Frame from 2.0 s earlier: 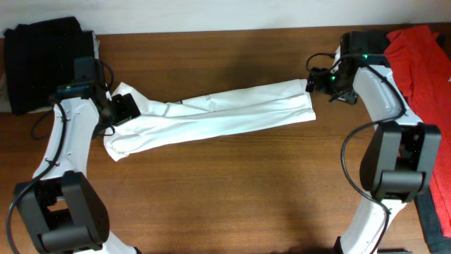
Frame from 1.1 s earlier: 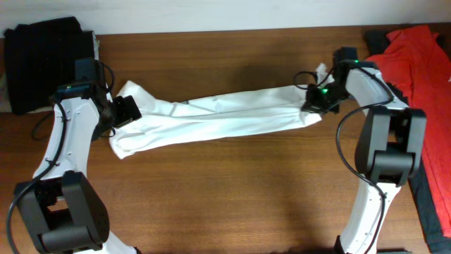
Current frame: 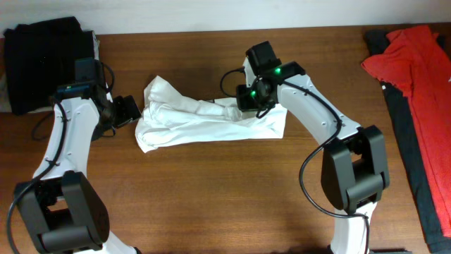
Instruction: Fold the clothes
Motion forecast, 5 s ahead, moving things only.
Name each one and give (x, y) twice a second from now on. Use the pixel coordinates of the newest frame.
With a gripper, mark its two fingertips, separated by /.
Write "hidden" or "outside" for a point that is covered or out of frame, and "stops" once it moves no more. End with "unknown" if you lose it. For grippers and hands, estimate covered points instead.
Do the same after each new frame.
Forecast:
white t-shirt: (206, 120) (206, 120) (204, 119) (201, 118) (200, 118) (197, 119) (197, 119) (196, 118) (196, 118) (197, 118) (182, 119)
robot's left gripper: (105, 132)/(136, 117) (106, 132)/(136, 117) (106, 133)/(137, 118) (106, 133)/(137, 118) (107, 133)/(137, 118) (107, 133)/(137, 118) (107, 133)/(137, 118) (107, 133)/(137, 118) (99, 123)/(125, 108) (122, 122)/(143, 113) (142, 128)/(142, 128)
robot's right gripper: (238, 106)/(244, 106) (265, 100)/(290, 103) (243, 111)/(257, 111) (227, 109)/(250, 110) (228, 115)/(237, 115) (224, 113)/(230, 113) (238, 90)/(246, 90) (209, 114)/(221, 113) (299, 83)/(328, 93) (312, 84)/(340, 97) (312, 85)/(340, 97)

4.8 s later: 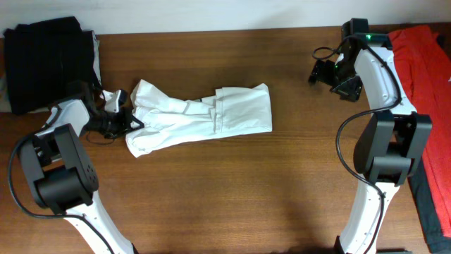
white t-shirt: (198, 118) (158, 120) (177, 118) (186, 118) (188, 117) (190, 117) (194, 116) (210, 116) (213, 116) stops
robot's left gripper: (143, 126)/(144, 126) (94, 130)/(94, 130) (165, 100)/(165, 100) (191, 106)/(208, 105) (187, 104)/(203, 103) (200, 97)/(205, 97) (216, 97)/(216, 97) (236, 113)/(238, 113) (210, 104)/(235, 106) (208, 133)/(227, 132) (236, 147)/(244, 149)

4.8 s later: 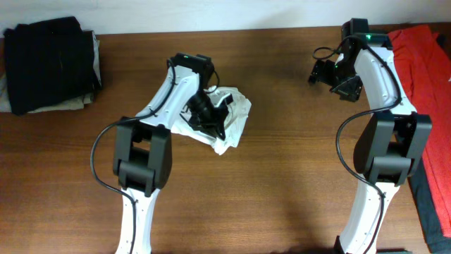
white t-shirt: (214, 117) (218, 119) (221, 120) (224, 121) (225, 121) (227, 121) (228, 121) (228, 121) (230, 122) (231, 124) (233, 125)
robot's left gripper: (224, 138)/(224, 138) (233, 121)/(255, 125) (225, 94)/(251, 92) (243, 104)/(267, 105) (240, 110)/(264, 115) (254, 116)/(278, 121) (229, 97)/(261, 103) (202, 153)/(233, 160) (232, 160)/(233, 160) (251, 165)/(277, 176) (177, 104)/(205, 103)

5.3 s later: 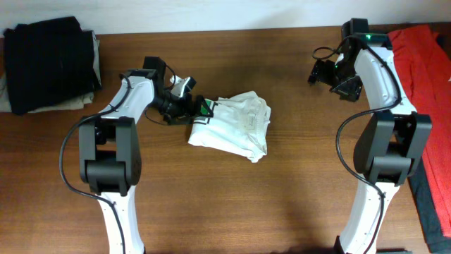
white t-shirt: (233, 125) (221, 110) (143, 65) (80, 46) (59, 61) (41, 73) stops
robot's left gripper: (192, 120)/(213, 115) (210, 117)/(211, 117) (115, 59)/(116, 59) (43, 46)/(43, 46) (2, 93)/(33, 76) (12, 76)/(13, 75) (36, 51)/(61, 30) (75, 56)/(97, 36) stops
robot's right gripper: (312, 85)/(340, 97) (312, 85)/(340, 97) (312, 85)/(340, 97) (312, 85)/(340, 97) (312, 85)/(340, 97) (312, 85)/(340, 97) (309, 77)/(337, 90) (350, 110)/(395, 123) (369, 135)/(419, 148) (378, 203)/(428, 216) (336, 169)/(376, 170)

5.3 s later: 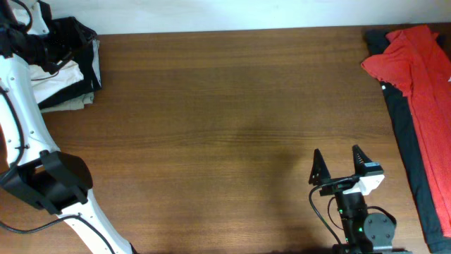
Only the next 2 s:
robot's left gripper: (75, 56)/(97, 36) (75, 56)/(97, 36) (86, 60)/(108, 41) (118, 127)/(158, 128) (106, 163)/(143, 159)

